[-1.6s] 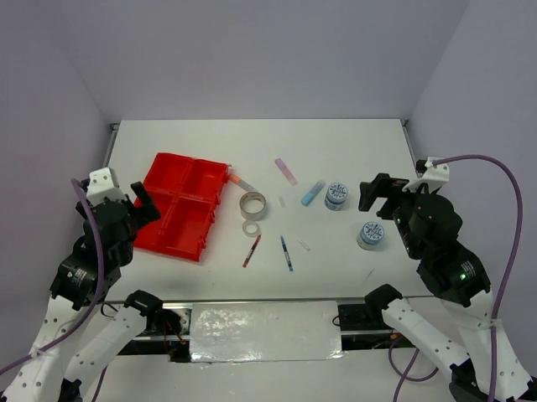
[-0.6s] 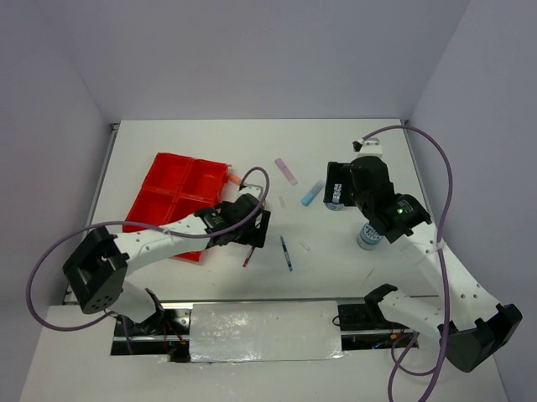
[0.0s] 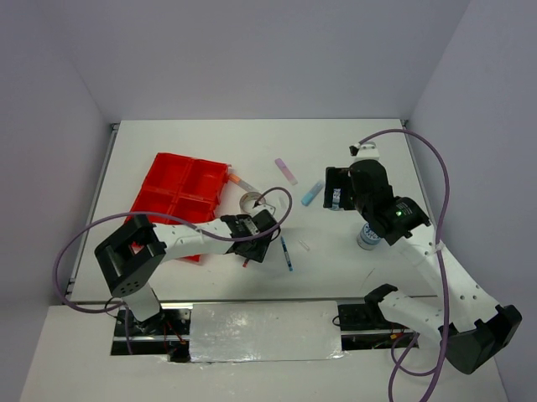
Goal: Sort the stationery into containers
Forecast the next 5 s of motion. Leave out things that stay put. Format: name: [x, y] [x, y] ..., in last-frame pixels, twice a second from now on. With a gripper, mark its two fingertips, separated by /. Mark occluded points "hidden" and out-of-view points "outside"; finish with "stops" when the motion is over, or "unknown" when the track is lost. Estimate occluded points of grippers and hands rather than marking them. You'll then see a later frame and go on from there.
red pen: [252, 251] [252, 251] [252, 251] [252, 251] [239, 236] [216, 209] [202, 203] [199, 208] [197, 211] stops
robot's left gripper: [240, 248]/[258, 255] [244, 255]/[255, 260] [244, 252]/[253, 256] [246, 253]/[252, 255] [250, 254]/[251, 255] [222, 218]/[223, 219] [193, 213]/[194, 213] stops
robot's right gripper: [326, 192]/[357, 191] [325, 193]/[356, 192] [325, 194]/[355, 192] [324, 195]/[354, 193] [319, 197]/[349, 194] [296, 225]/[318, 217] [295, 234]/[307, 229] [295, 235]/[317, 235] [299, 228]/[318, 245] [302, 230]/[311, 252] [301, 233]/[308, 252]

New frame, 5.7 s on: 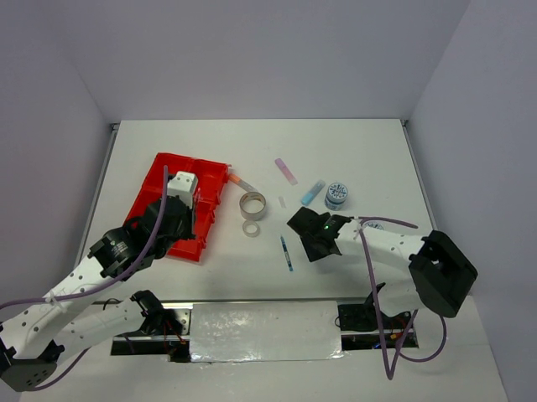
robot's right gripper: [302, 230]/[310, 249] [297, 205]/[309, 227] [297, 216]/[320, 228] [296, 229]/[318, 239] [295, 238]/[316, 247] [298, 240]/[315, 247] [300, 242]/[311, 247] [294, 235]/[305, 237] [293, 223]/[303, 218] [292, 235]/[302, 225] [293, 207]/[316, 200]

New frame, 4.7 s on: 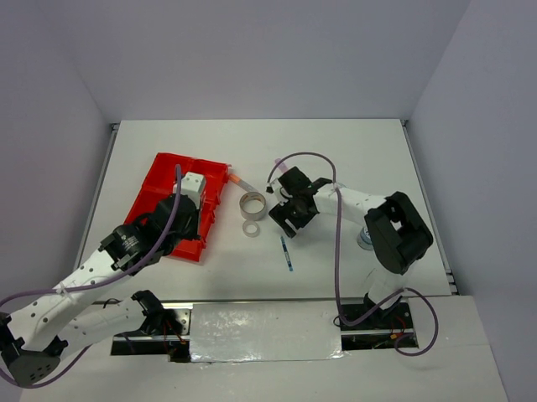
red pen: [201, 214] [200, 213] [196, 212] [197, 212] [198, 213] [198, 213] [209, 214] [231, 226] [235, 230] stops
clear pen cap: hidden hidden hidden hidden hidden hidden [286, 193] [249, 193] [237, 198] [235, 196] [232, 197]
robot's left gripper: [198, 218]/[199, 218] [195, 217]/[196, 217] [194, 216]/[195, 216] [195, 217]/[196, 217] [195, 217]/[197, 217] [195, 217]/[197, 217] [207, 220]/[208, 221] [233, 231]/[233, 231] stops
robot's right gripper: [289, 235]/[304, 220] [299, 196]/[324, 202] [295, 222]/[306, 235] [298, 223]/[305, 234] [300, 226]/[305, 234] [303, 232]/[303, 232] [291, 189]/[292, 190] [249, 187]/[250, 187] [238, 192]/[239, 191] [235, 189]/[235, 189] [233, 192]/[233, 191]

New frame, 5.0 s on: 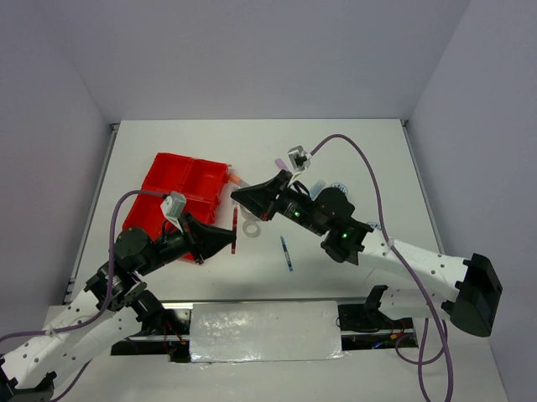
red pen: [234, 230] [232, 227] [229, 226] [229, 225] [230, 221] [231, 220] [231, 222] [230, 223] [228, 222] [229, 224] [230, 226]
robot's left gripper: [235, 234]/[236, 235] [233, 231]/[234, 232] [231, 230]/[231, 231] [229, 228]/[229, 228] [233, 225]/[233, 226] [233, 222]/[234, 223] [245, 228]/[246, 230] stops
robot's right gripper: [233, 192]/[233, 191] [229, 194]/[230, 193] [227, 194]/[228, 193] [225, 196]/[226, 195] [225, 200]/[228, 196] [225, 206]/[226, 205] [224, 209]/[225, 208] [223, 215]/[225, 210] [227, 220]/[233, 202] [219, 198]/[226, 187] [219, 198]/[221, 194]

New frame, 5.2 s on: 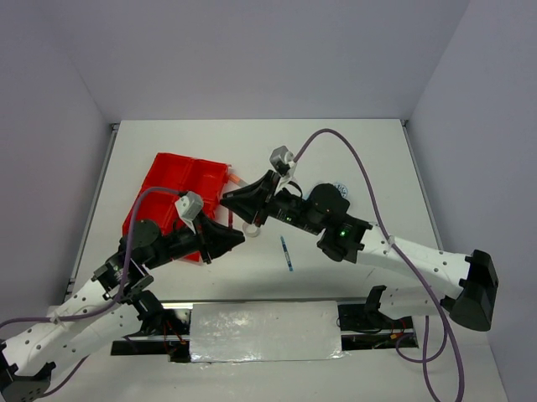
red pen: [230, 227] [228, 229] [226, 219] [214, 203] hidden hidden hidden hidden [192, 233] stops
clear pen cap: [228, 200] hidden hidden [208, 180] hidden hidden hidden hidden hidden hidden hidden
robot's left gripper: [242, 233]/[243, 235] [238, 243]/[239, 245] [234, 242]/[236, 244] [232, 206]/[233, 207] [184, 205]/[186, 205] [190, 216]/[193, 215] [182, 224]/[197, 221] [177, 204]/[204, 197] [194, 211]/[219, 204] stops
robot's right gripper: [221, 200]/[223, 197] [221, 212]/[223, 209] [214, 210]/[216, 208] [228, 186]/[248, 175] [264, 190]/[286, 180] [263, 200]/[285, 189] [262, 200]/[283, 190] [262, 194]/[285, 188] [272, 218]/[292, 214] [276, 245]/[288, 242] [282, 252]/[284, 251]

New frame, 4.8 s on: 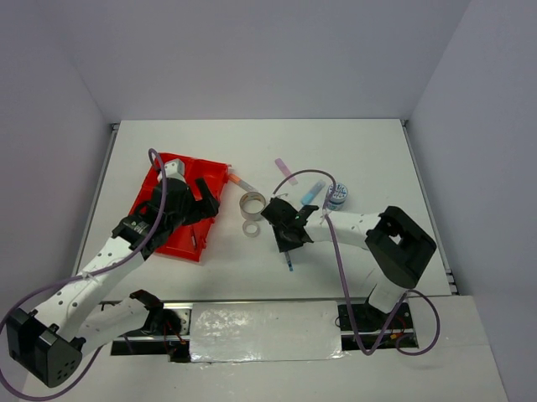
blue pen: [286, 253] [283, 261] [304, 257] [317, 257] [318, 259] [317, 260] [315, 261] [309, 256] [301, 250] [297, 252] [279, 246]
short clear pen cap: hidden [282, 202] [282, 202] [282, 202] [282, 202] [282, 202] [282, 202] hidden [282, 200] [280, 210] [270, 195]
robot's left gripper: [191, 210]/[217, 203] [195, 211]/[221, 205] [243, 188]/[270, 185] [268, 191]/[289, 191] [271, 197]/[288, 196] [279, 200]/[282, 200] [279, 204]/[282, 204] [282, 191]/[285, 190] [278, 196]/[281, 196] [275, 204]/[277, 203] [265, 187]/[268, 187]
robot's right gripper: [282, 249]/[289, 247] [279, 257]/[281, 256] [303, 245]/[305, 245] [317, 249]/[319, 249] [318, 252]/[319, 252] [317, 253]/[319, 253] [314, 254]/[316, 254] [305, 249]/[307, 248] [303, 242]/[305, 242] [295, 244]/[297, 244] [275, 240]/[276, 239]

